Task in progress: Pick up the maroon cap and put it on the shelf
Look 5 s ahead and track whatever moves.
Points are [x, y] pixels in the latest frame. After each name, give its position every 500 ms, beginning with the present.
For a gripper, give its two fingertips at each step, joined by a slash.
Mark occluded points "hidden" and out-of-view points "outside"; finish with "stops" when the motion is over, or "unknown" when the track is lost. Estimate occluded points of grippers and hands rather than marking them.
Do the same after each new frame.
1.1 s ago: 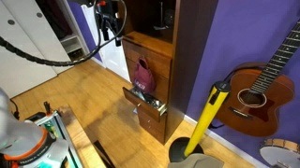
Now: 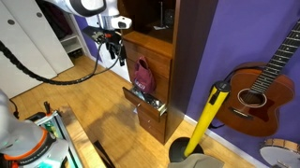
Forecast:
maroon cap: [144, 77] [144, 77] [144, 77] [144, 77] [144, 77] [144, 78] [144, 78] [145, 78] [146, 78] [148, 77] [147, 66]
gripper: [123, 66]/[114, 60] [129, 72]/[122, 64] [129, 72]/[122, 64] [133, 76]/[126, 68] [136, 81]/[130, 72] [139, 80]/[133, 70] [141, 79]/[136, 71] [142, 78]/[140, 76] [142, 76]/[142, 76] [140, 71]/[140, 71] [138, 56]/[138, 56]

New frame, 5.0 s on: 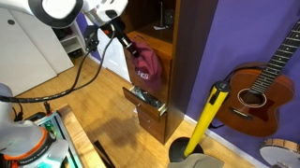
maroon cap: [147, 66] [147, 54] [148, 42] [150, 33] [154, 33] [156, 34] stops
gripper: [138, 56]/[138, 56] [139, 35]/[139, 34] [142, 17]/[142, 17] [150, 19]/[150, 19] [157, 17]/[156, 17] [160, 18]/[158, 17] [161, 18]/[154, 13] [157, 22]/[148, 15] [149, 30]/[140, 23] [139, 32]/[129, 26] [126, 30]/[116, 25]

